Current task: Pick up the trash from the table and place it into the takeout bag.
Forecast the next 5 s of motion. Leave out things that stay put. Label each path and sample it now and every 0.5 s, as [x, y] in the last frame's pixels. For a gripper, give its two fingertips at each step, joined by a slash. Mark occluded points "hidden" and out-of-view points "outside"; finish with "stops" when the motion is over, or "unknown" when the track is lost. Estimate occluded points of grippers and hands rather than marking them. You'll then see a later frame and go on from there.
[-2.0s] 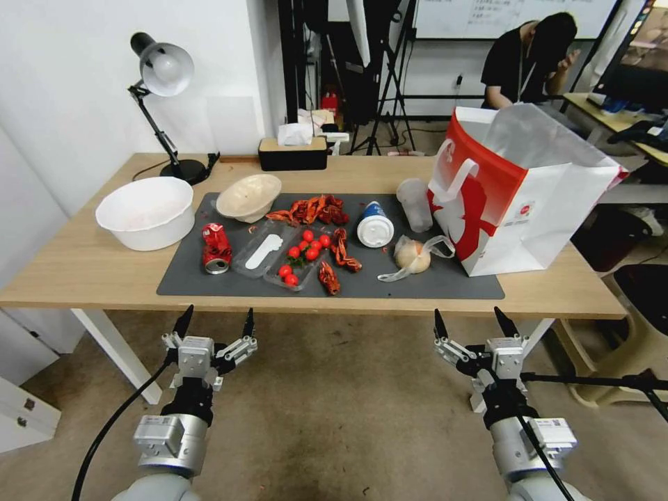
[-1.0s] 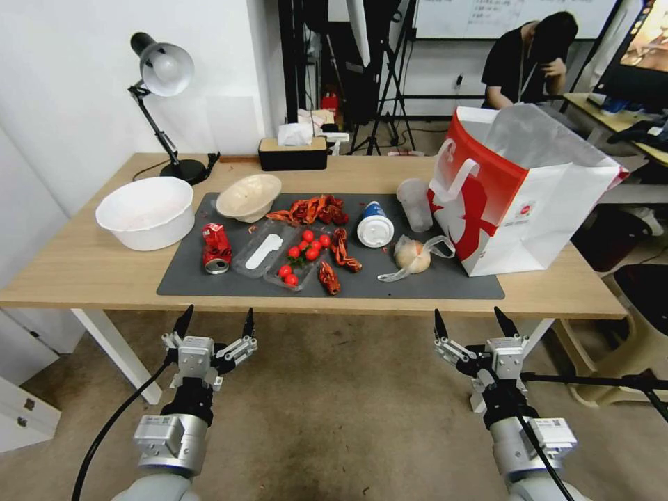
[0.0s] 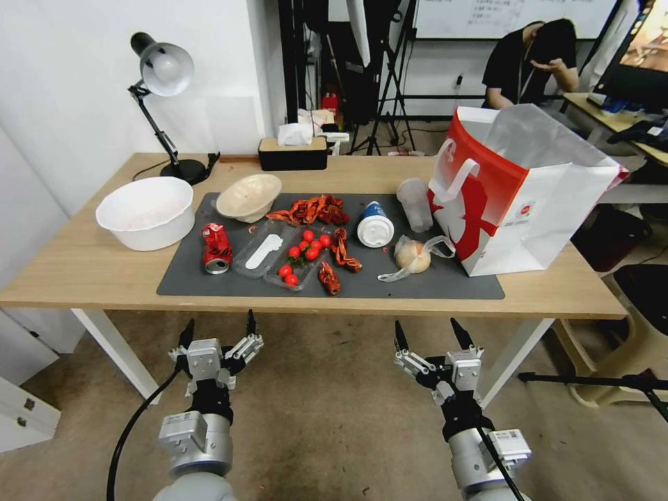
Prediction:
bun in plastic bag: [413, 257] [413, 257] [413, 257] [413, 257] [413, 257] [413, 257] [415, 255] [442, 219] [486, 161] [523, 118] [533, 138]
robot's left gripper: [194, 319]/[250, 311] [192, 323]/[247, 312] [192, 327]/[247, 317] [195, 327]/[250, 319] [197, 327]/[251, 320] [197, 329]/[252, 322] [200, 330]/[254, 323] [199, 332]/[253, 325] [198, 332]/[252, 325] stops
robot's right gripper: [447, 322]/[394, 325] [454, 315]/[401, 318] [456, 307]/[403, 310] [455, 262]/[405, 269] [455, 246]/[408, 254] [454, 245]/[409, 251] [438, 246]/[402, 248] [423, 251]/[411, 250] [424, 242]/[420, 242] [512, 117]/[506, 117] [555, 140]/[521, 137]

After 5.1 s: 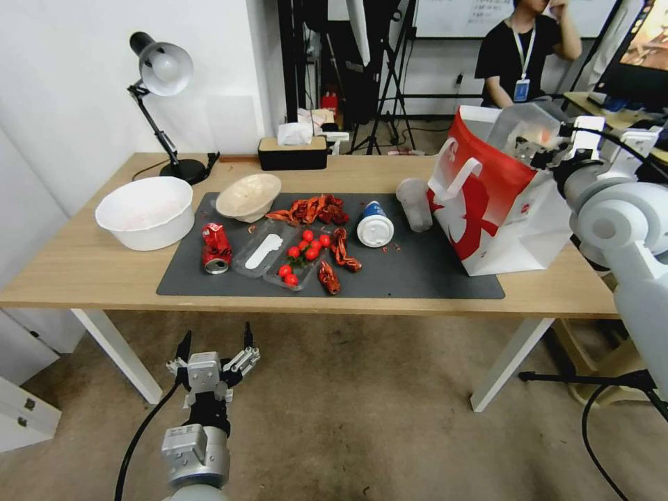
robot's right gripper: [560, 140]/[519, 136] [569, 136]/[515, 131] [545, 135]/[487, 135] [499, 237]/[444, 241] [491, 303]/[438, 305] [483, 314]/[431, 314] [461, 282]/[412, 281] [420, 218]/[375, 218] [408, 204]/[365, 200] [405, 213]/[364, 210] [400, 230]/[360, 225]

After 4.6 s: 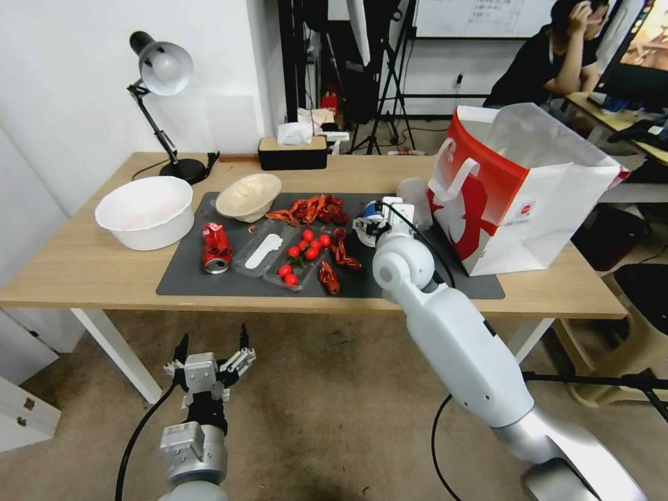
blue paper cup with white lid: [375, 225] [376, 224] [408, 179] [449, 123] [481, 78] hidden hidden hidden hidden hidden hidden
robot's right gripper: [404, 215]/[363, 211] [399, 231]/[359, 225] [394, 229]/[367, 224] [415, 160]/[384, 159] [547, 101]/[504, 98] [561, 128]/[508, 123] [553, 113]/[493, 107] [494, 169]/[439, 169] [477, 289]/[427, 287] [463, 315]/[415, 313] [456, 302]/[408, 301]

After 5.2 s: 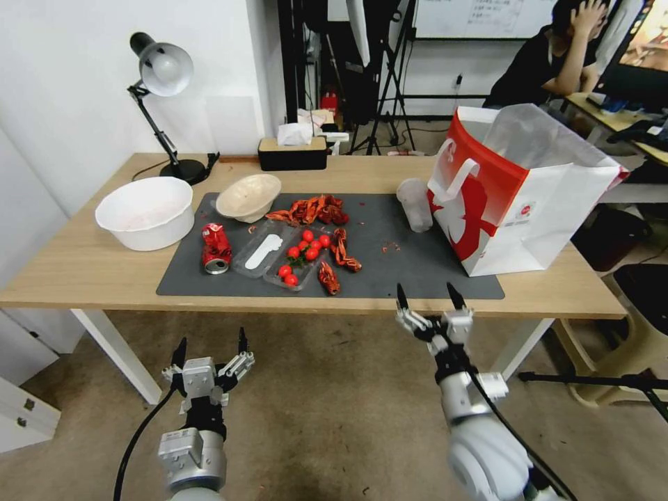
clear plastic cup: [415, 205] [415, 205] [415, 205] [415, 205] [415, 205] [415, 205] [415, 204] [414, 204] [414, 204] [410, 195] [401, 174]
robot's right gripper: [447, 278]/[399, 279] [430, 230]/[383, 235] [422, 200]/[378, 205] [417, 201]/[376, 203] [418, 201]/[378, 203] [431, 207]/[392, 208] [436, 216]/[398, 215] [437, 210]/[399, 209] [434, 214]/[403, 213] [428, 214]/[408, 214] [420, 197]/[399, 198]

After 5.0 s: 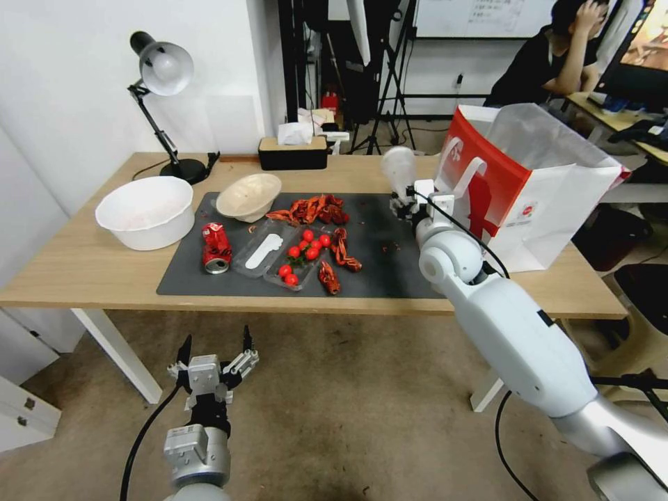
clear plastic cup: [401, 174] [463, 145] [524, 115] [562, 97] hidden hidden hidden hidden hidden hidden hidden
robot's left gripper: [194, 336]/[247, 327] [190, 337]/[244, 328] [189, 337]/[244, 327] [190, 336]/[244, 327] [185, 331]/[240, 321] [187, 334]/[242, 324] [189, 335]/[243, 326] [191, 335]/[245, 326] [189, 335]/[243, 326] [184, 315]/[238, 306] [172, 254]/[224, 250]
robot's right gripper: [420, 197]/[399, 198] [439, 156]/[412, 158] [559, 110]/[525, 108] [584, 128]/[535, 124] [580, 133]/[521, 128] [529, 129]/[471, 126] [503, 238]/[449, 235] [485, 299]/[435, 296] [472, 320]/[423, 318] stops

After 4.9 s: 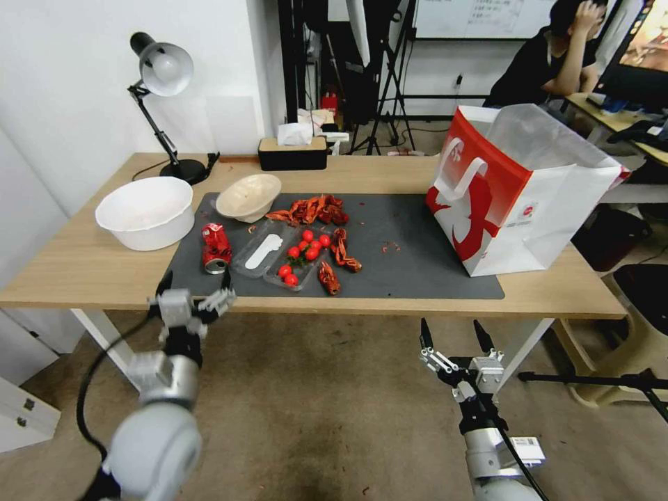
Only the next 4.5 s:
crushed red can: [216, 248] [216, 248] [216, 248] [217, 247] [217, 246] [219, 236] [224, 216] [248, 173] [354, 138] [456, 101]
robot's left gripper: [173, 262]/[226, 258] [189, 238]/[234, 236] [193, 244]/[233, 235] [201, 252]/[239, 242] [210, 249]/[230, 243] [213, 246]/[223, 243] [220, 215]/[230, 212] [249, 168]/[259, 167] [331, 140]/[341, 142] [447, 103]/[459, 106]
robot's right gripper: [476, 320]/[426, 318] [478, 321]/[427, 320] [476, 323]/[425, 323] [476, 325]/[425, 324] [475, 325]/[425, 325] [473, 326]/[423, 326] [472, 326]/[422, 326] [475, 328]/[425, 327] [478, 331]/[428, 330] [483, 334]/[431, 332]

